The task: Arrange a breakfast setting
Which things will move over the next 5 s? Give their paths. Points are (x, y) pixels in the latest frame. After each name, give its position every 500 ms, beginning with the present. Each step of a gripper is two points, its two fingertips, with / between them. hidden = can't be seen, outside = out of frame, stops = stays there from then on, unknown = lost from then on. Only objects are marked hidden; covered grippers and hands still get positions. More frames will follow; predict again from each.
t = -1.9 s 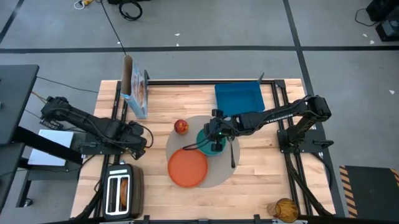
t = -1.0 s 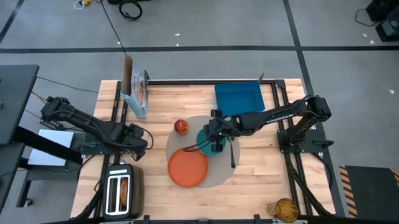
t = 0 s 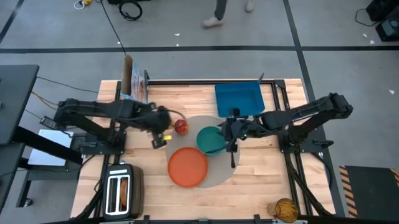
small orange cup: (168, 126) (195, 119) (205, 114) (202, 113) (200, 117) (197, 119) stops
robot's left gripper: (165, 127)/(165, 128) (192, 119)/(192, 119) (201, 115)/(201, 116) (196, 115)/(196, 115) (195, 120)/(195, 120) (193, 121)/(193, 122) (194, 119)/(192, 122) (191, 114)/(189, 119) (183, 112)/(181, 117) (180, 115)/(178, 121) (180, 115)/(178, 121)
robot's right gripper: (217, 133)/(217, 126) (228, 137)/(229, 131) (233, 139)/(234, 133) (230, 140)/(231, 134) (222, 138)/(223, 132) (219, 139)/(220, 133) (218, 137)/(219, 131) (214, 131)/(215, 123) (196, 126)/(197, 118) (198, 126)/(198, 120) (197, 125)/(197, 123)

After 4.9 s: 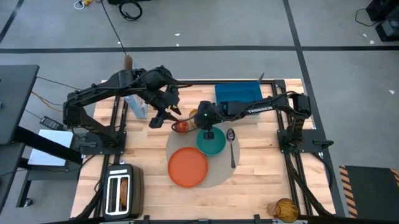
small orange cup: (195, 118) (197, 117) hidden hidden hidden hidden hidden hidden hidden hidden (219, 116)
red and yellow apple: (181, 127) (181, 127) (186, 122) (179, 124) (172, 127) (166, 129) stops
blue plastic bin: (239, 99) (239, 99) (239, 99) (245, 99) (250, 98) (254, 98) stops
robot's left gripper: (180, 115)/(178, 121) (181, 115)/(178, 121) (180, 115)/(177, 121) (180, 115)/(177, 121) (182, 116)/(179, 122) (181, 118)/(178, 124) (181, 118)/(178, 124) (182, 118)/(179, 124) (182, 118)/(179, 124) (182, 119)/(179, 125) (169, 129)/(168, 134)
robot's right gripper: (197, 125)/(197, 122) (197, 123)/(197, 123) (209, 119)/(209, 119) (225, 112)/(225, 112) (221, 121)/(221, 121) (213, 123)/(213, 123) (223, 124)/(223, 123) (219, 121)/(219, 121) (216, 121)/(216, 121) (215, 121)/(216, 116) (219, 130)/(221, 123)

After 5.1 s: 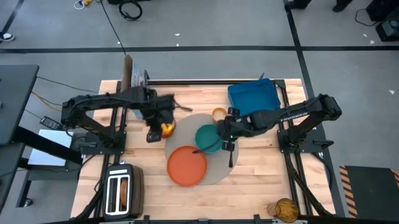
red and yellow apple: (166, 129) (166, 129) (166, 129) (166, 129) (166, 129) (168, 131) (173, 130) (179, 126) (184, 128) stops
robot's left gripper: (161, 132)/(161, 137) (152, 137)/(154, 142) (155, 135)/(156, 140) (156, 136)/(157, 141) (156, 133)/(158, 138) (158, 136)/(158, 137) (167, 131)/(167, 132) (175, 129)/(175, 129) (177, 129)/(177, 130) (178, 129)/(178, 130) (180, 129)/(180, 131)
robot's right gripper: (220, 132)/(221, 125) (220, 136)/(221, 129) (221, 136)/(223, 129) (223, 138)/(224, 131) (222, 137)/(223, 130) (221, 136)/(223, 129) (221, 136)/(223, 129) (230, 138)/(231, 131) (232, 148)/(233, 141) (231, 147)/(231, 140) (230, 147)/(231, 139)

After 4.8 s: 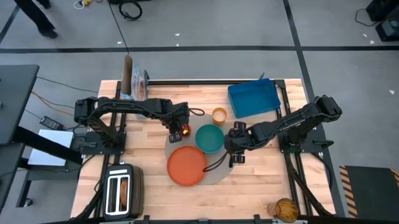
robot's left gripper: (180, 129)/(180, 130) (180, 128)/(181, 132) (179, 127)/(180, 132) (176, 125)/(177, 130) (172, 132)/(172, 137) (157, 151)/(157, 157) (127, 191)/(129, 195) (121, 193)/(126, 197) (120, 191)/(125, 194) (122, 190)/(128, 194) (118, 187)/(126, 191)
robot's right gripper: (231, 147)/(231, 140) (230, 147)/(230, 137) (228, 144)/(229, 134) (224, 144)/(225, 134) (231, 146)/(237, 140) (222, 145)/(228, 137) (213, 143)/(217, 133) (210, 141)/(213, 131) stops

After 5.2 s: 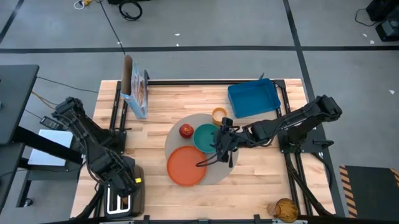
bagel half: (125, 192) (125, 191) (125, 189) (123, 179) (161, 171) (179, 165) (183, 166) stops
robot's left gripper: (119, 186)/(128, 190) (126, 184)/(131, 185) (122, 182)/(124, 183) (116, 169)/(117, 171) (157, 162)/(157, 164) (175, 157)/(176, 159) (179, 158)/(180, 160) (180, 152)/(179, 159) (163, 139)/(165, 146) (134, 123)/(144, 131) (128, 114)/(141, 118)
robot's right gripper: (210, 144)/(211, 134) (209, 143)/(210, 133) (209, 143)/(210, 133) (208, 146)/(209, 135) (213, 149)/(214, 138) (217, 160)/(218, 149) (215, 158)/(216, 147) (211, 154)/(212, 143) (206, 140)/(208, 129) (208, 125)/(211, 115) (217, 133)/(219, 123)

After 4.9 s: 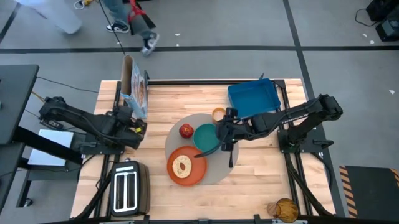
blue cereal box: (135, 88) (135, 88) (135, 87) (138, 84) (143, 77) (153, 77) (161, 85) (167, 97) (175, 102) (180, 104) (181, 104)
robot's left gripper: (129, 115)/(141, 119) (128, 110)/(140, 112) (128, 102)/(140, 103) (136, 96)/(141, 97) (140, 88)/(140, 88) (142, 83)/(142, 83) (152, 96)/(152, 96) (153, 108)/(153, 109) (164, 110)/(164, 111) (165, 111)/(165, 111) (167, 112)/(167, 113)
robot's right gripper: (217, 132)/(218, 122) (216, 133)/(218, 121) (215, 137)/(216, 124) (210, 135)/(212, 123) (202, 129)/(205, 116) (196, 123)/(200, 108) (198, 123)/(199, 103) (202, 114)/(205, 94) (206, 117)/(206, 98) (208, 119)/(208, 103) (208, 116)/(208, 106)

